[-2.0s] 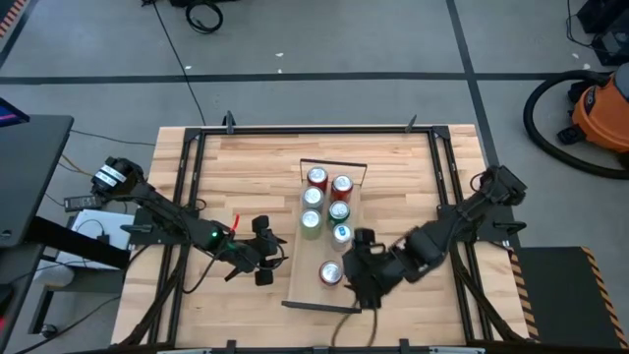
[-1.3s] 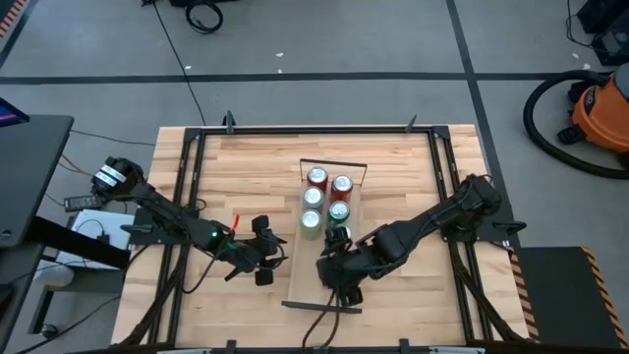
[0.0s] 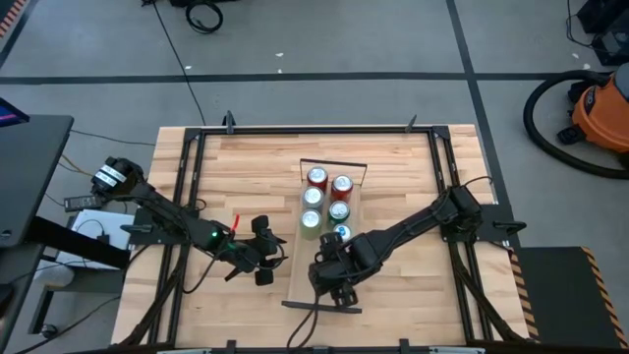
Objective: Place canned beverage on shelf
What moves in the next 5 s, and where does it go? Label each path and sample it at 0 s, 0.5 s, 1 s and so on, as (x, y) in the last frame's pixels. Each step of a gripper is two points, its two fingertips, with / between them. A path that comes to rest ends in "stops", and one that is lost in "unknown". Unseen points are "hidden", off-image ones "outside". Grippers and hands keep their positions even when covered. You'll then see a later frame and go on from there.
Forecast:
robot's right gripper: (331, 286)/(325, 260) (334, 285)/(335, 260) (336, 285)/(340, 260) (327, 283)/(329, 257) (324, 282)/(325, 255) (316, 270)/(319, 245) (319, 267)/(324, 242) (333, 285)/(330, 258) (336, 285)/(333, 259) (338, 285)/(345, 260) (338, 285)/(345, 260)

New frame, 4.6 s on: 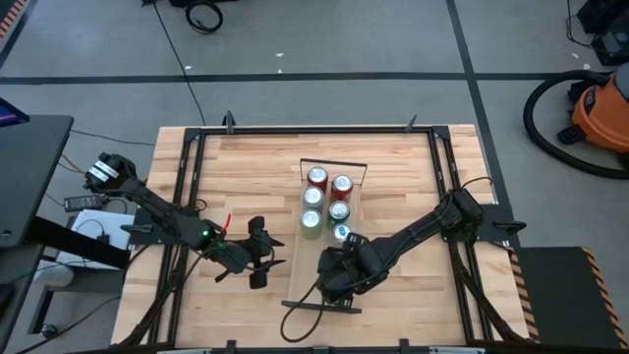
robot's left gripper: (284, 246)/(285, 261) (284, 246)/(285, 261) (284, 246)/(285, 261) (284, 246)/(285, 261) (284, 247)/(285, 262) (285, 245)/(285, 261) (286, 227)/(286, 243) (273, 203)/(275, 217) (257, 184)/(261, 198) (261, 193)/(264, 207) (253, 194)/(255, 205)
robot's right gripper: (337, 285)/(345, 260) (340, 288)/(346, 262) (341, 287)/(348, 263) (341, 283)/(349, 258) (345, 270)/(351, 243) (358, 253)/(364, 226) (369, 236)/(374, 211) (382, 221)/(386, 199) (392, 207)/(395, 187) (391, 206)/(393, 188) (392, 196)/(397, 180)

